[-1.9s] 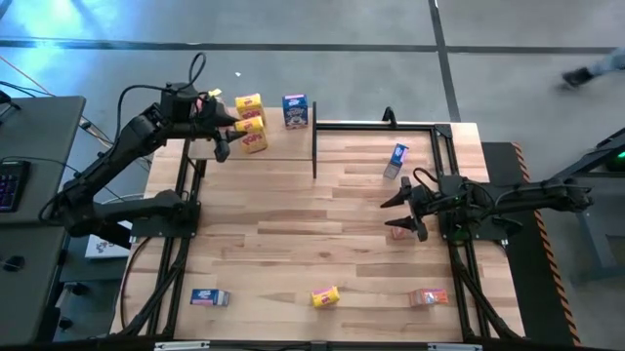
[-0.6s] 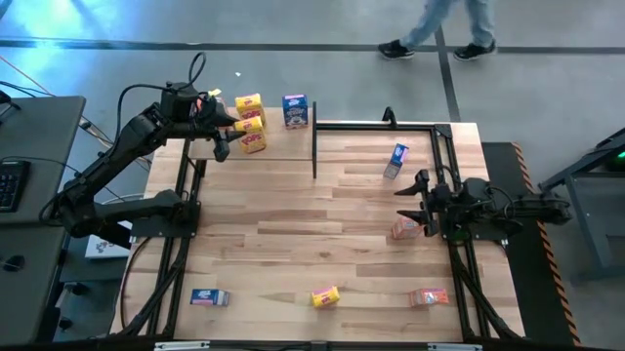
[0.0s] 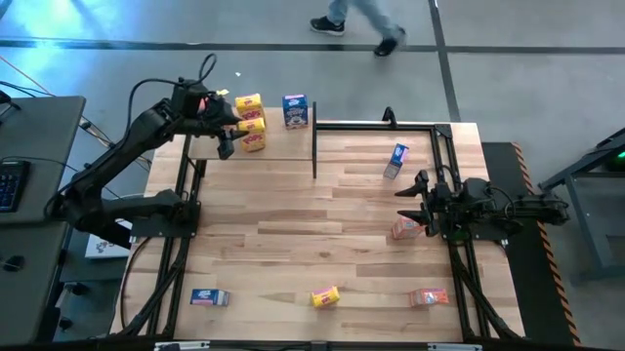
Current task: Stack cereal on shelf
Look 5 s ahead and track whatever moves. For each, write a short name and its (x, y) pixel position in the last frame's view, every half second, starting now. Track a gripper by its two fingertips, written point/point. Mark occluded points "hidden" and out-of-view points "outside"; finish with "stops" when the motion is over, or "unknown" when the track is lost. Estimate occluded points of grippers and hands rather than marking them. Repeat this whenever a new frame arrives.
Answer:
robot's left gripper: (245, 123)/(248, 132) (245, 120)/(247, 129) (245, 119)/(247, 127) (248, 119)/(250, 128) (243, 117)/(246, 125) (242, 114)/(246, 126) (233, 111)/(239, 124) (227, 120)/(233, 134) (236, 122)/(242, 135) (232, 120)/(238, 133) (238, 122)/(245, 135)

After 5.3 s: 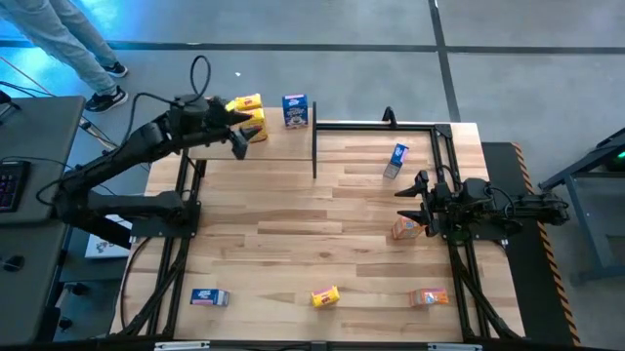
robot's left gripper: (252, 116)/(261, 128) (271, 118)/(281, 127) (276, 117)/(288, 124) (271, 118)/(283, 124) (265, 127)/(278, 132) (252, 132)/(266, 137) (245, 130)/(260, 135) (243, 128)/(257, 132) (245, 131)/(259, 136) (267, 146)/(278, 157) (274, 165)/(282, 178)

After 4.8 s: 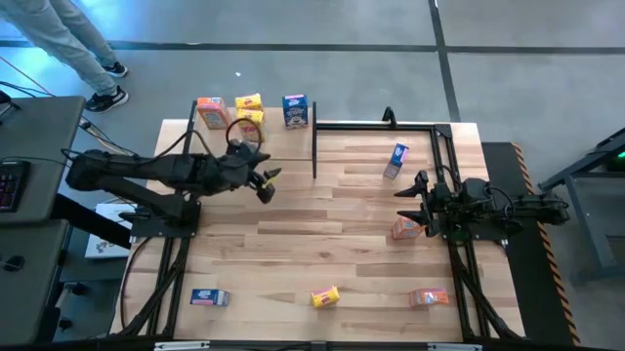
robot's left gripper: (271, 156)/(281, 169) (277, 182)/(283, 196) (281, 186)/(288, 200) (282, 186)/(288, 199) (281, 184)/(288, 198) (280, 182)/(288, 195) (280, 182)/(288, 195) (280, 177)/(287, 190) stops
robot's right gripper: (397, 212)/(394, 196) (397, 212)/(394, 196) (398, 210)/(395, 195) (416, 204)/(411, 186) (455, 185)/(448, 165) (420, 183)/(420, 166) (412, 197)/(415, 182) (419, 220)/(419, 204) (417, 228)/(417, 212) (413, 233)/(413, 217) (412, 232)/(411, 216)

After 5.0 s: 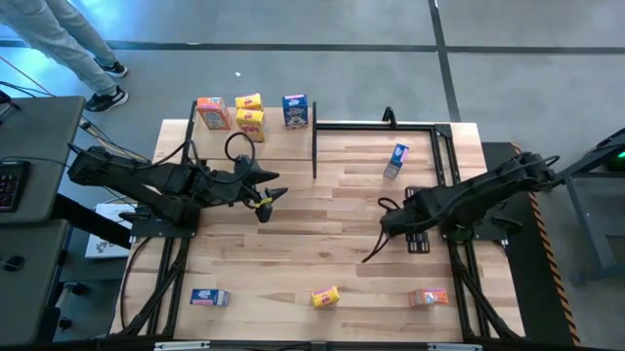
orange cereal box: hidden hidden hidden hidden hidden (359, 214) (359, 205) (355, 204) (344, 206) (335, 207) (331, 207)
robot's left gripper: (280, 175)/(288, 188) (280, 175)/(288, 188) (280, 175)/(287, 189) (280, 168)/(290, 183) (281, 168)/(290, 183) (293, 173)/(299, 192) (309, 182)/(313, 202) (319, 189)/(323, 208) (328, 196)/(331, 216) stops
robot's right gripper: (412, 232)/(411, 216) (411, 233)/(410, 217) (411, 233)/(411, 220) (411, 233)/(411, 220) (392, 232)/(393, 219) (367, 223)/(368, 209) (357, 210)/(357, 197) (356, 209)/(356, 197) (350, 211)/(349, 200) (343, 211)/(343, 199) (339, 210)/(338, 199)

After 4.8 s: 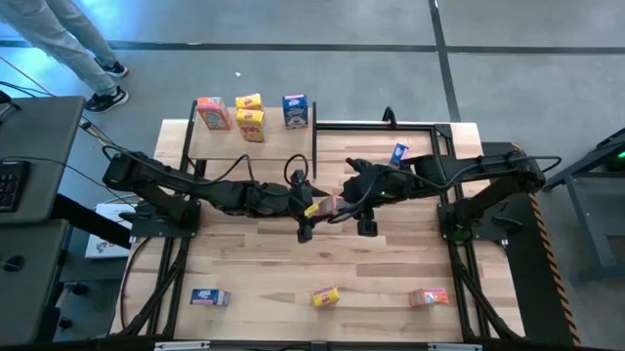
orange cereal box: (331, 207) (332, 207) (333, 207) (333, 207) (334, 206) (331, 202) (324, 195) (307, 184) (301, 185) (296, 186) (292, 184)
robot's left gripper: (330, 195)/(333, 214) (332, 201)/(333, 215) (332, 202)/(333, 215) (332, 203)/(333, 215) (332, 202)/(333, 215) (330, 201)/(331, 213) (313, 186)/(315, 199) (294, 174)/(297, 187) (289, 181)/(291, 194) (286, 179)/(289, 192) (284, 178)/(287, 191)
robot's right gripper: (339, 210)/(339, 199) (339, 211)/(338, 199) (339, 212)/(338, 200) (342, 217)/(340, 203) (341, 214)/(340, 199) (354, 212)/(353, 192) (390, 192)/(390, 170) (404, 197)/(403, 178) (399, 205)/(399, 187) (400, 223)/(395, 206) (399, 226)/(394, 210)

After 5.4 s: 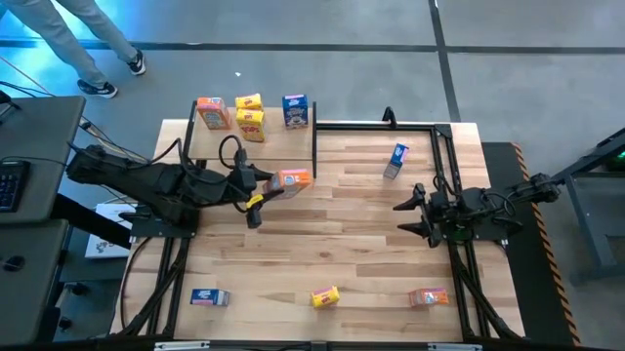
orange cereal box: (289, 182) (281, 177) (269, 172) (253, 165) (233, 156) (213, 144) (204, 139) (207, 138) stops
robot's left gripper: (280, 177)/(284, 190) (273, 172)/(277, 185) (262, 167)/(267, 179) (247, 158)/(253, 168) (227, 153)/(233, 162) (206, 144)/(214, 150) (198, 140)/(208, 144) (202, 140)/(213, 142) (205, 140)/(216, 141) stops

